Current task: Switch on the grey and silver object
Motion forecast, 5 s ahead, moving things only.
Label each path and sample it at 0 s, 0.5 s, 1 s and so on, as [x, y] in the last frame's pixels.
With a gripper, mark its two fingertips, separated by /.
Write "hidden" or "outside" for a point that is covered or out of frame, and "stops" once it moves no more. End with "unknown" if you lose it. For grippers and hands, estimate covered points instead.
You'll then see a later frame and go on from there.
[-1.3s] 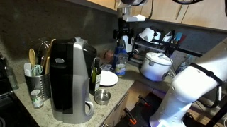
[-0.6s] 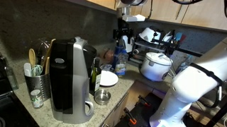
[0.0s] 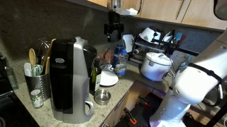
gripper: [119, 40]/[110, 42] [109, 33]/[101, 35] [100, 32]/[97, 32] [100, 32]/[100, 32] [98, 33]/[99, 33] [91, 34]/[95, 35] [84, 32]/[90, 34] [78, 30]/[88, 32] [75, 33]/[84, 35] [77, 35]/[80, 36] [78, 36]/[78, 36]

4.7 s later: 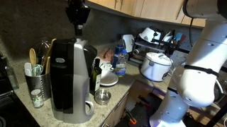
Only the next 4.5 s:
gripper: [79, 36]/[79, 36] [78, 36]/[78, 36] [79, 37]/[79, 37] [80, 39]/[80, 39] [80, 40]/[80, 40] [80, 40]/[80, 40] [80, 38]/[80, 38] [77, 35]/[77, 35] [76, 34]/[76, 34] [79, 32]/[79, 32]

